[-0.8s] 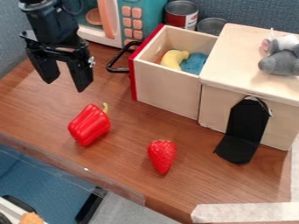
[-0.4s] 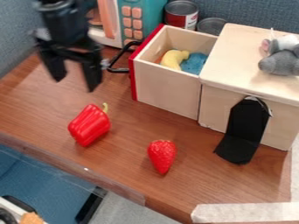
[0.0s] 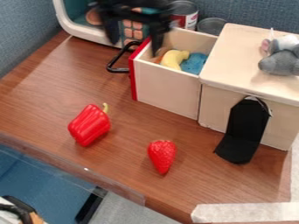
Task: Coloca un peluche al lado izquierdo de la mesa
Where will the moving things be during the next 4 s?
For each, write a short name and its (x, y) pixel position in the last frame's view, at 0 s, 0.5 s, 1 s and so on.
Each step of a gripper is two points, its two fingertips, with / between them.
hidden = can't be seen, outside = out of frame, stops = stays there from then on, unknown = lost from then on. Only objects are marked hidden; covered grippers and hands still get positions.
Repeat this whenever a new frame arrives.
gray plush mouse: (283, 56) (283, 56) (284, 56) (287, 59) (261, 42) (167, 47) (93, 92) (45, 86) (25, 83)
red toy bell pepper: (90, 125) (90, 125) (90, 125) (90, 125) (90, 125) (90, 125) (90, 125) (63, 129) (68, 134)
black robot gripper: (114, 45)/(155, 56) (218, 29)/(245, 41) (273, 33)/(297, 45) (271, 55)/(297, 65) (247, 47)/(273, 52) (151, 48)/(178, 57) (80, 94)/(104, 99) (34, 86)/(55, 91) (12, 82)/(38, 85)

